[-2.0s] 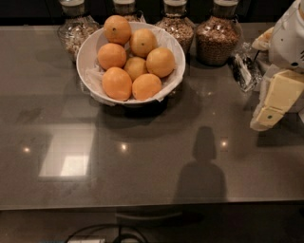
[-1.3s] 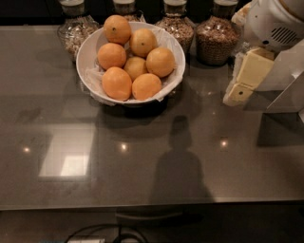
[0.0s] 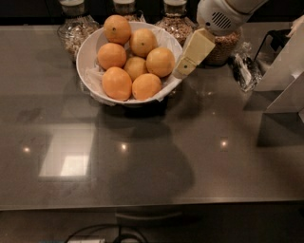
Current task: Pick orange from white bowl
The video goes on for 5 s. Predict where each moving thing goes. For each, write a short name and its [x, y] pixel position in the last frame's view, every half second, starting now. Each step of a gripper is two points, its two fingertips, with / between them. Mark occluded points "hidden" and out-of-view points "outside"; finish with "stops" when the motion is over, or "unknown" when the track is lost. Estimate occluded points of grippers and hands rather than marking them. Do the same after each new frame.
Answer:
robot gripper with cream fingers: [178, 75]/[201, 18] [167, 74]/[191, 17] [154, 67]/[177, 14] [140, 58]/[163, 8] [126, 53]/[150, 7] [109, 46]/[137, 8] [102, 42]/[132, 8] [99, 42]/[130, 10] [92, 43]/[127, 12] [94, 45]/[129, 16] [97, 47]/[130, 20]

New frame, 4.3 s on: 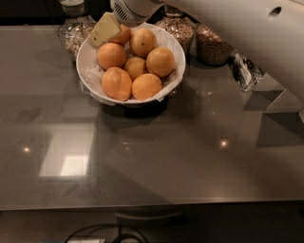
robot gripper with cream fingers: [93, 45]/[128, 15] [96, 46]/[130, 19] [98, 47]/[131, 21] [91, 42]/[130, 22] [91, 41]/[130, 22] [95, 42]/[131, 24] [95, 43]/[131, 27] [100, 42]/[130, 27] [106, 41]/[126, 27] stops

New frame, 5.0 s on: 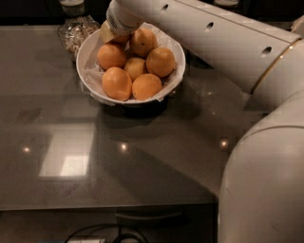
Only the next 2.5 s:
orange: [116, 31] [122, 24] [134, 11] [143, 12] [151, 12] [157, 12]
robot gripper with cream fingers: [106, 41]/[126, 27] [111, 34]/[131, 20] [123, 21]/[141, 7] [131, 22]/[147, 6] [140, 23]/[154, 5] [145, 23]/[159, 5]

